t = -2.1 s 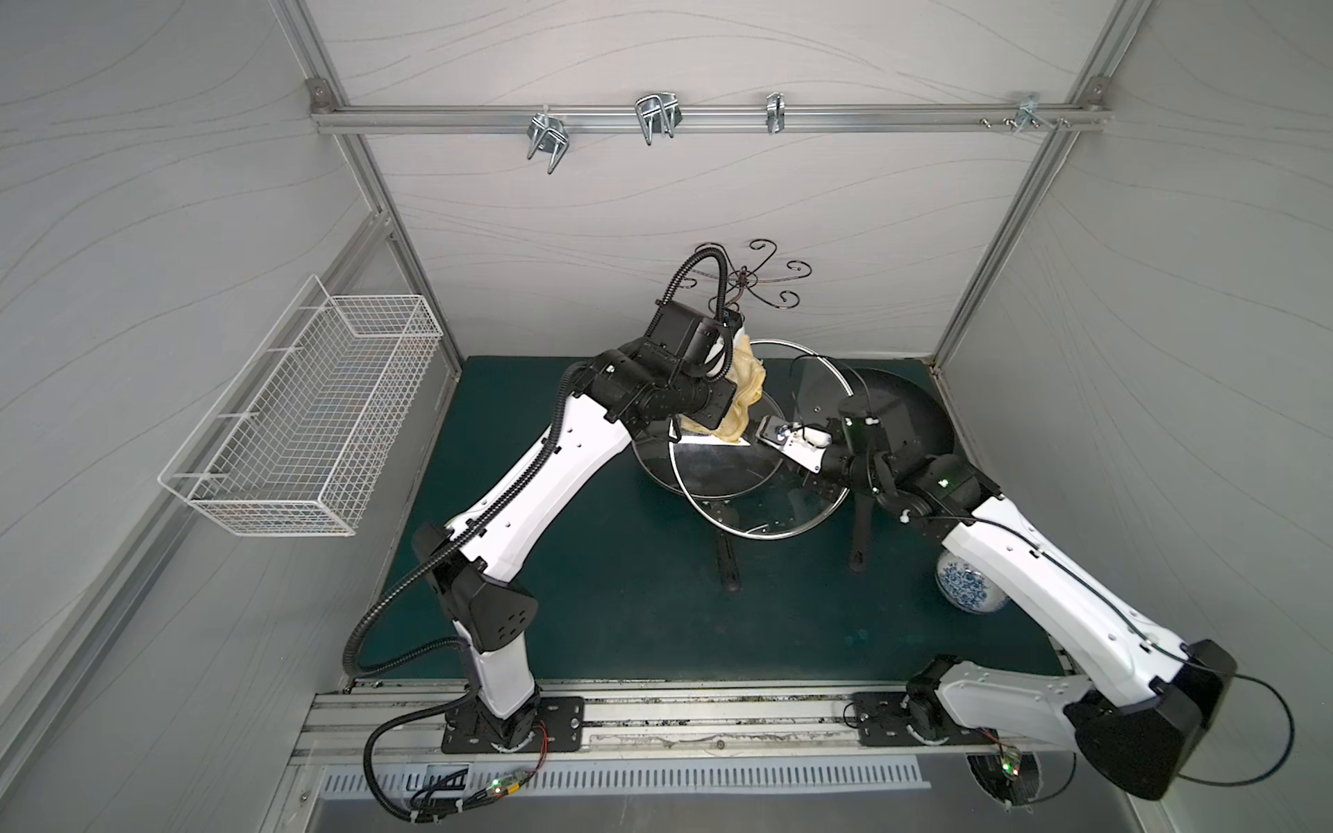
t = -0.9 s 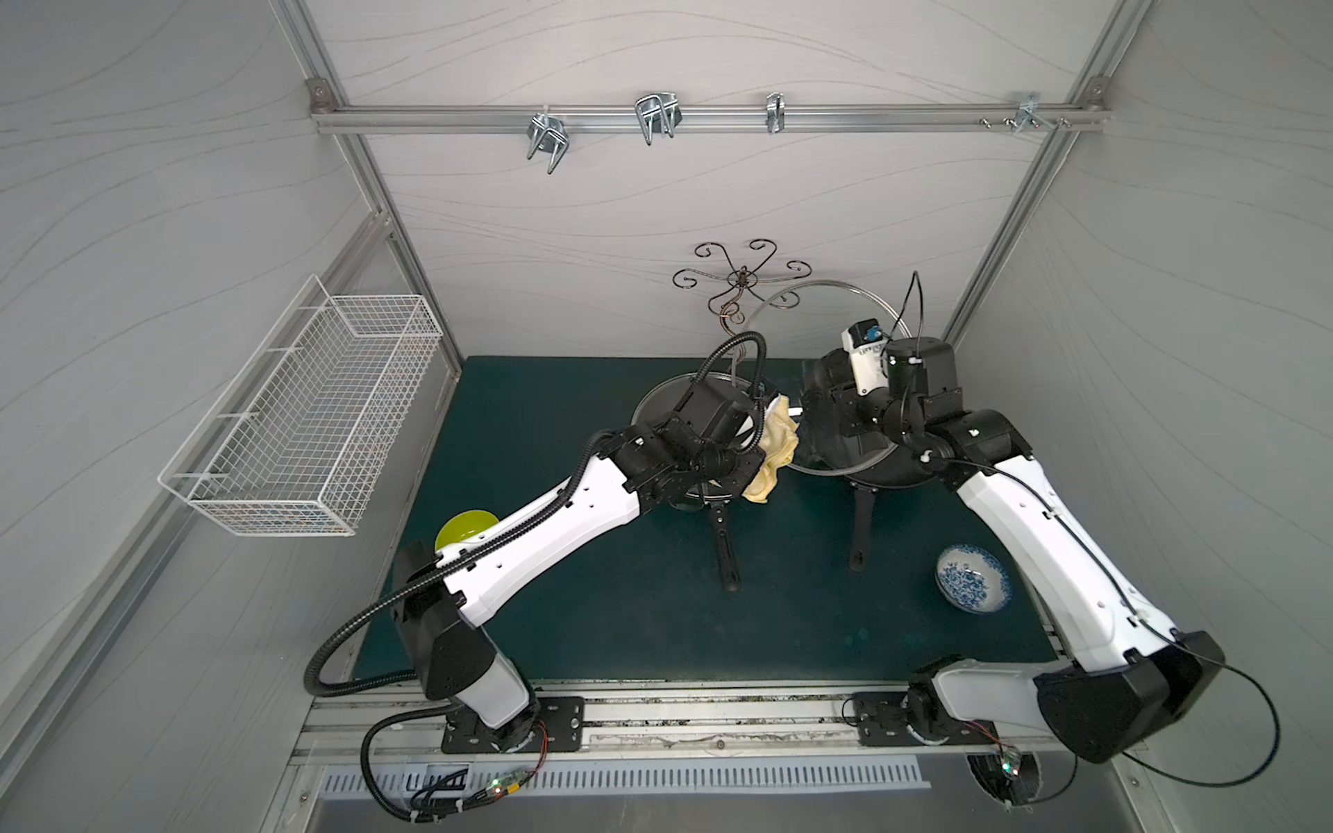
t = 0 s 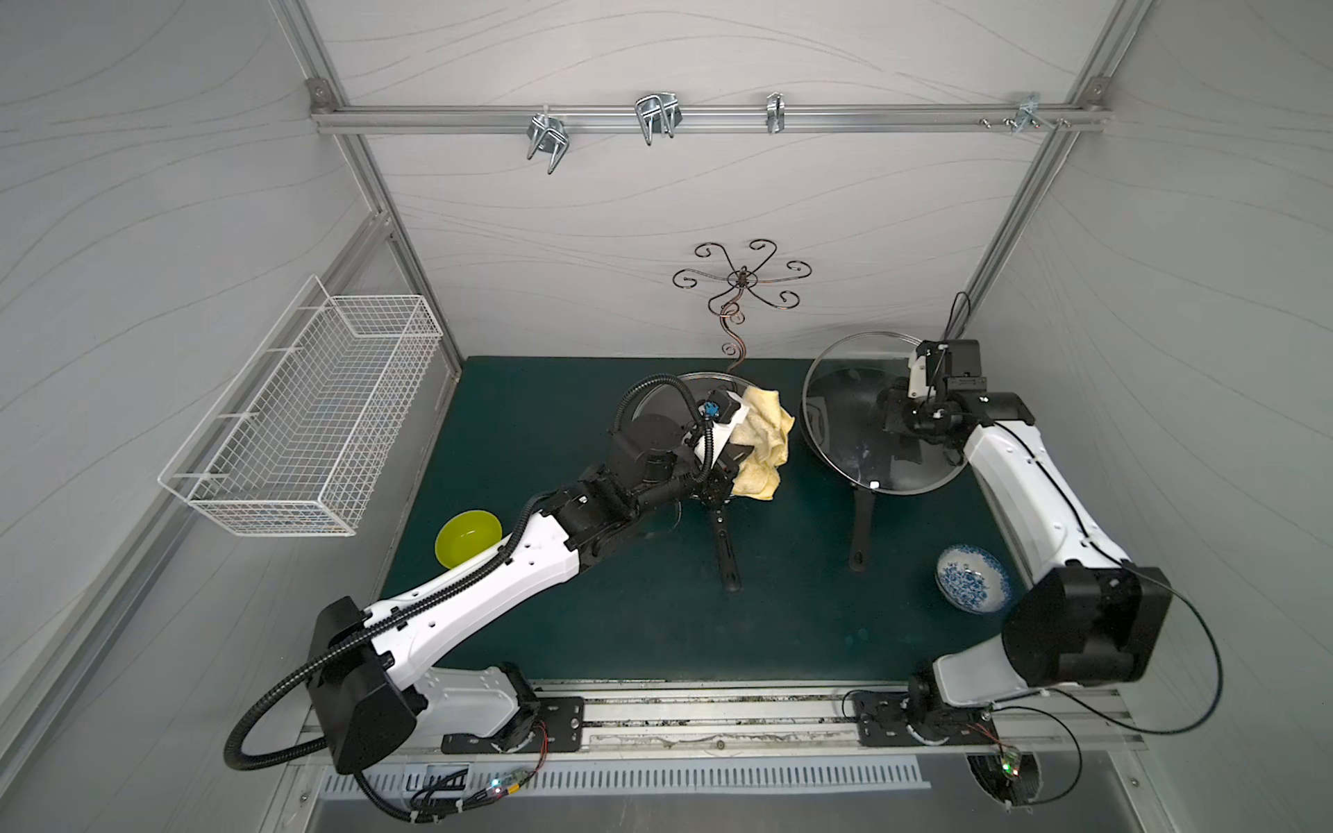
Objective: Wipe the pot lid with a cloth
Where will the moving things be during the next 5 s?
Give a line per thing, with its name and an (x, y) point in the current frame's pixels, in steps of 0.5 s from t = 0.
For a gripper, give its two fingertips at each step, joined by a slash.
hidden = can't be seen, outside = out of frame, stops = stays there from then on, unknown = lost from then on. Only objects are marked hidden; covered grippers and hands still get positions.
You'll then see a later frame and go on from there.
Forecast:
yellow cloth: (758, 444) (750, 456) (737, 453) (725, 452) (704, 452) (696, 446) (695, 443) (693, 439) stops
robot's left gripper: (750, 444)/(752, 446) (738, 458)/(740, 460) (726, 454)/(728, 456) (717, 457)/(719, 458) (694, 454)/(696, 456) (685, 448)/(687, 450) (684, 448)/(686, 449) stops

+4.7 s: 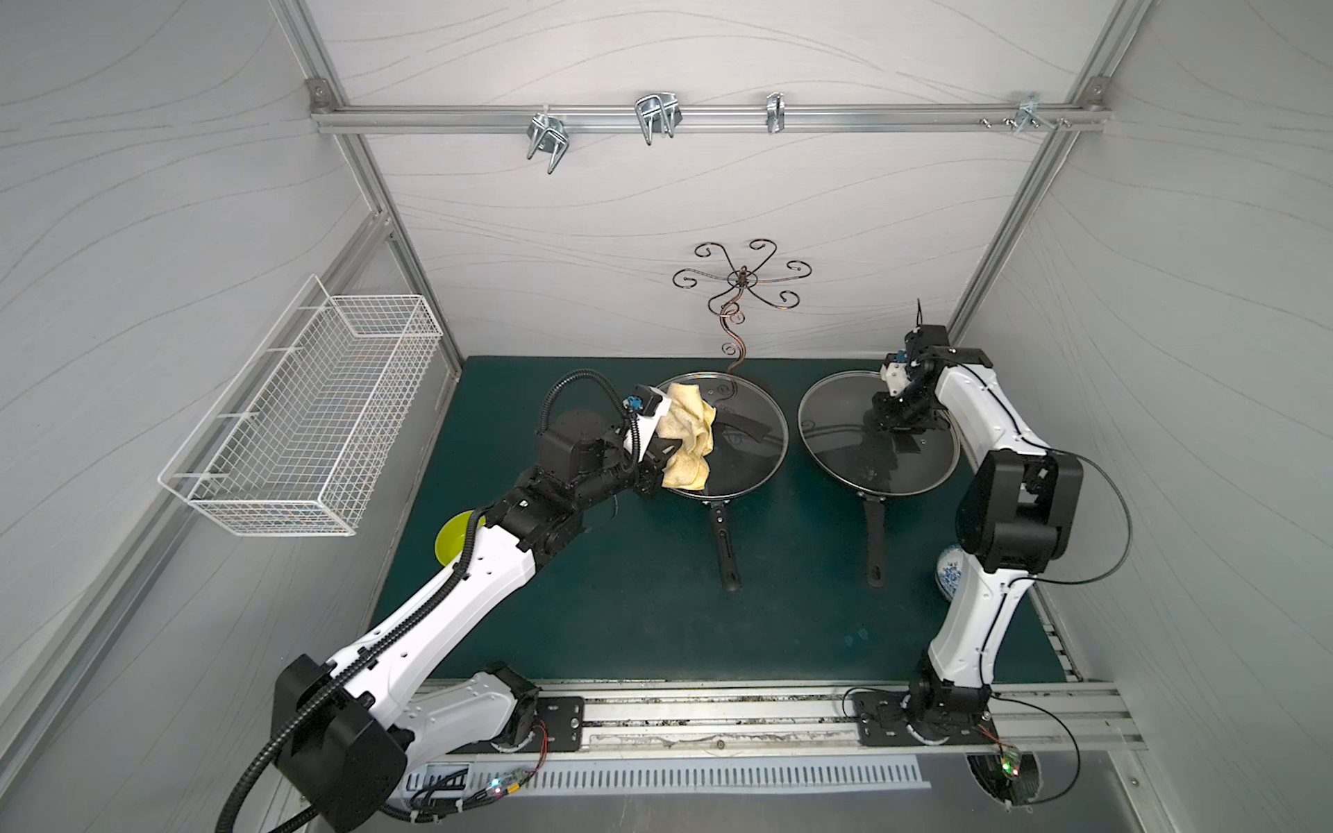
yellow cloth: (685, 435) (681, 441) (670, 449) (649, 464) (634, 473) (633, 474) stops
robot's left gripper: (677, 439)/(679, 440) (672, 444)/(673, 446) (665, 451)/(667, 453) (639, 471)/(641, 472) (627, 478)/(629, 479) stops
robot's right gripper: (877, 431)/(893, 432) (873, 430)/(888, 432) (868, 431)/(897, 435) (826, 413)/(866, 407) (717, 433)/(745, 408) (714, 440)/(731, 424) (723, 445)/(734, 434) (721, 463)/(738, 444) (703, 449)/(719, 434) stops

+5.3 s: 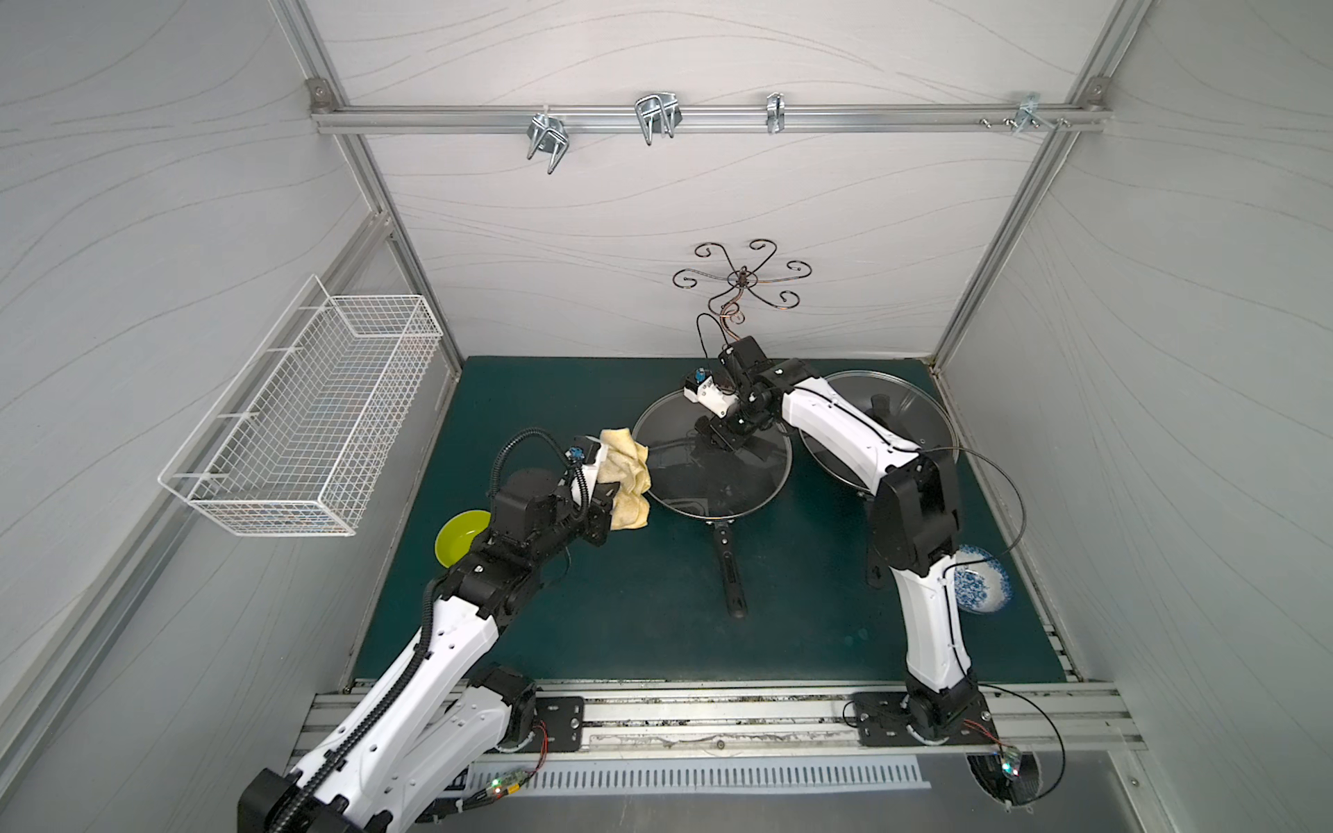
yellow cloth: (623, 477) (613, 464) (605, 451) (664, 456) (711, 438) (729, 400) (711, 366) (727, 402) (766, 455) (770, 431) (750, 379)
glass pot lid: (712, 452) (726, 450) (745, 448) (751, 427) (750, 416) (748, 413) (750, 405) (751, 390) (754, 389) (757, 403) (760, 399)
robot's left gripper: (615, 482)/(617, 483) (590, 462)/(593, 462) (591, 452)/(593, 453) (659, 463)/(661, 465) (718, 446)/(719, 448) (735, 403)/(737, 405) (696, 357)/(698, 357) (730, 405)/(732, 405) (773, 463)/(774, 465) (776, 427)/(778, 429) (747, 361)/(749, 361)
robot's right gripper: (708, 444)/(718, 435) (715, 433)/(725, 425) (758, 437)/(768, 436) (775, 413)/(778, 420) (771, 406)/(770, 416) (765, 406)/(764, 417) (765, 401)/(764, 411) (766, 382)/(764, 392) (772, 376)/(770, 387) (773, 398)/(770, 409) (775, 394)/(772, 403)

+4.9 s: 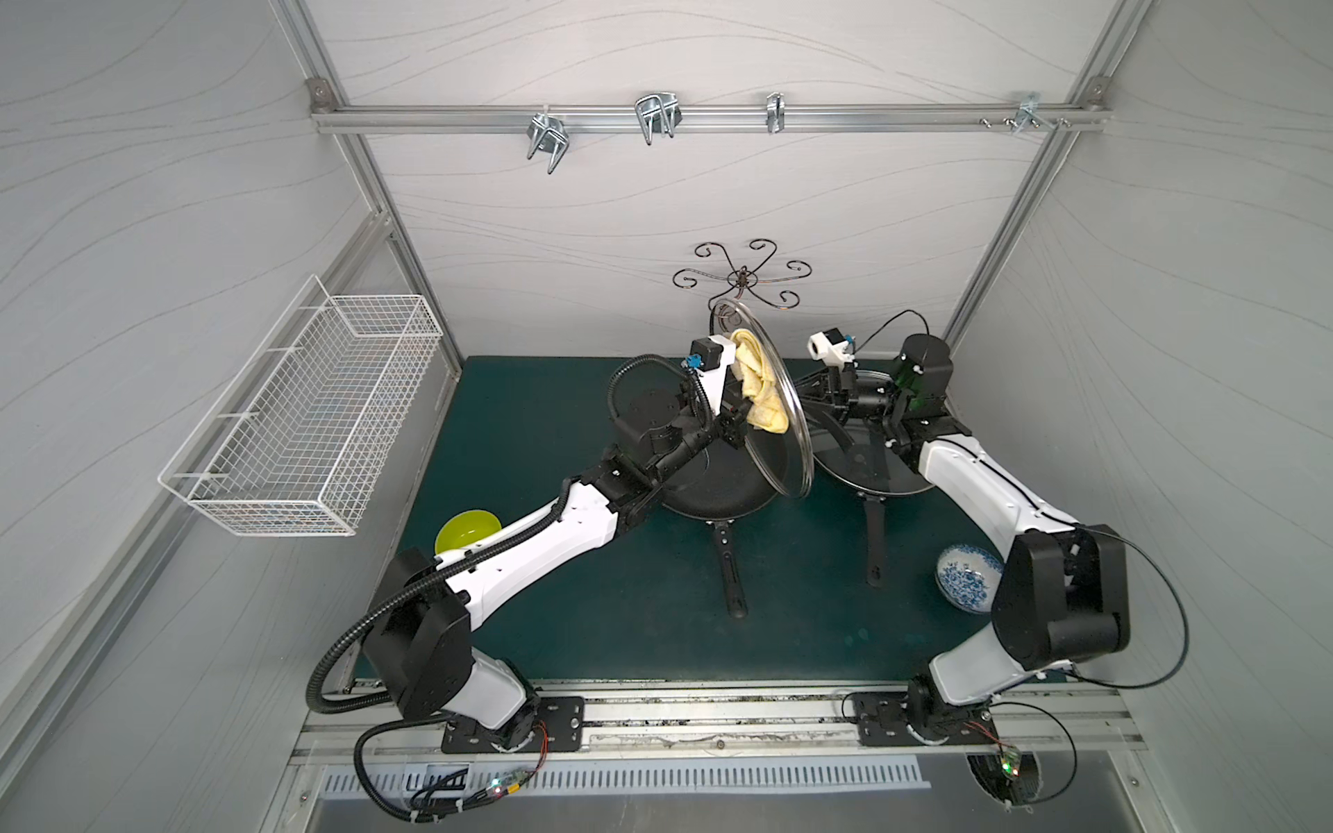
yellow cloth: (758, 383) (720, 368) (745, 428) (773, 474) (774, 458) (762, 417) (731, 354) (720, 377) (718, 404) (721, 432) (714, 455)
robot's left gripper: (760, 372)/(762, 374) (723, 368)/(725, 368) (751, 430)/(753, 431) (781, 471)/(782, 473) (787, 451)/(788, 454) (780, 415)/(782, 417) (736, 346)/(739, 347) (715, 362)/(717, 362) (748, 410)/(750, 410) (776, 446)/(778, 447) (707, 450)/(709, 451)

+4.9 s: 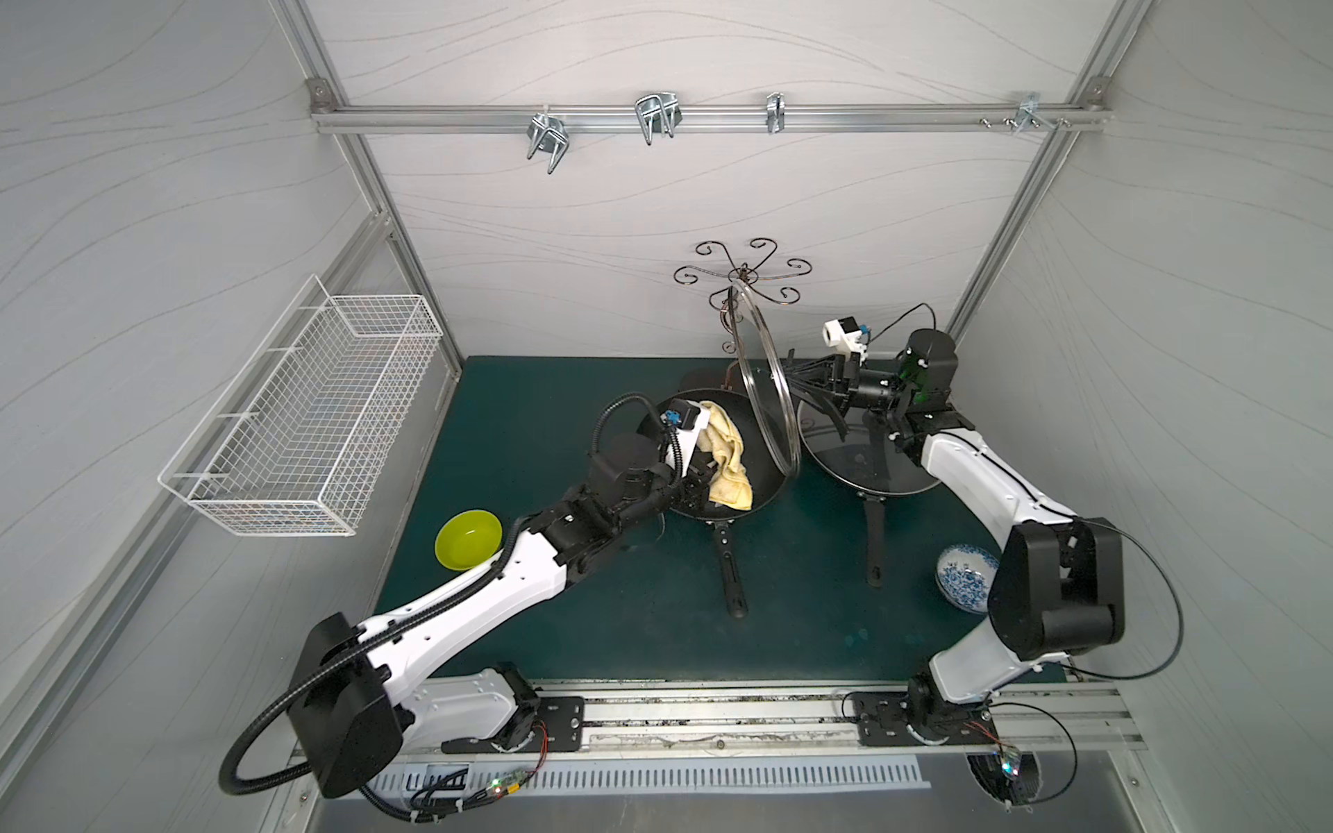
yellow cloth: (723, 456) (670, 444) (677, 431) (731, 472) (759, 485) (741, 468) (719, 449) (719, 441) (739, 443) (737, 439) (706, 419)
glass pot lid: (764, 379) (773, 402) (792, 448) (806, 463) (806, 470) (798, 474) (779, 487) (753, 501) (728, 507) (725, 500) (751, 459)
robot's left gripper: (721, 452)/(723, 453) (665, 442)/(667, 443) (661, 421)/(664, 423) (720, 472)/(721, 474) (751, 480)/(753, 482) (737, 476)/(740, 477) (714, 453)/(717, 454) (720, 447)/(722, 447) (750, 459)/(752, 459) (748, 457)/(750, 458) (702, 425)/(705, 425)
robot's right gripper: (785, 373)/(783, 381) (794, 395)/(796, 403) (808, 446)/(820, 450) (814, 457)/(829, 453) (802, 463)/(816, 457) (800, 469)/(813, 459) (783, 489)/(792, 473) (761, 509)/(762, 489) (735, 512)/(733, 492) (732, 508)/(731, 488) (758, 465)/(764, 446)

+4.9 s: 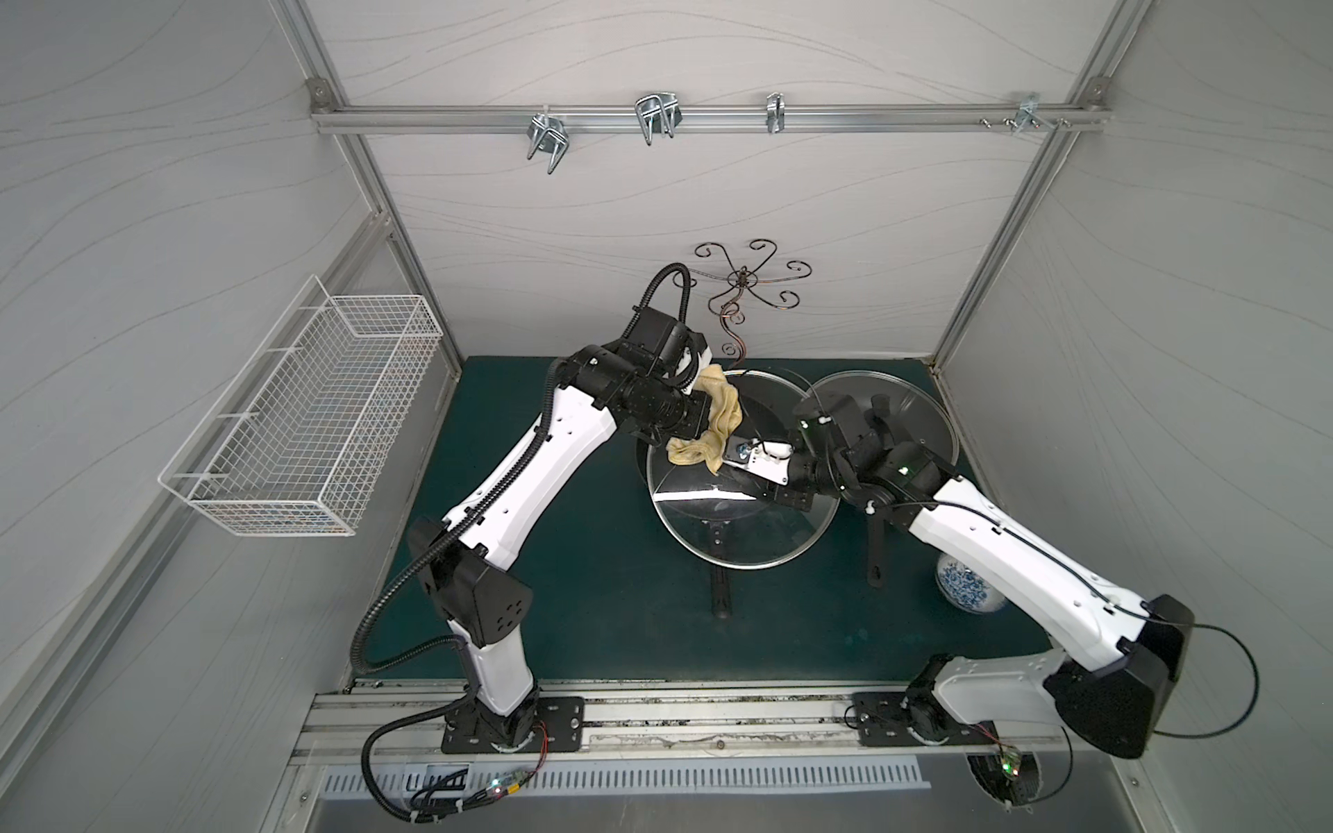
yellow cloth: (704, 419) (714, 421) (769, 454) (772, 459) (742, 442) (726, 435) (740, 420) (759, 422) (744, 411) (716, 410) (702, 425)
glass pot lid: (744, 469) (781, 423) (781, 410) (781, 409) (793, 423) (789, 437) (761, 464) (738, 486) (735, 484) (750, 456) (769, 416)
robot's left gripper: (706, 427)/(709, 428) (712, 428)/(715, 428) (758, 458)/(760, 459) (768, 462)/(770, 463) (728, 439)/(730, 439) (719, 444)/(722, 445) (735, 427)/(737, 427) (760, 435)/(762, 436) (747, 423)/(749, 424) (709, 414)/(711, 415) (705, 437)/(707, 437)
robot's right gripper: (752, 475)/(756, 456) (780, 425)/(794, 413) (785, 408)/(800, 399) (784, 406)/(800, 398) (793, 425)/(807, 414) (793, 443)/(803, 427) (768, 477)/(772, 457) (748, 496)/(748, 475) (744, 490)/(746, 469) (763, 462)/(770, 443) (769, 419)/(782, 405)

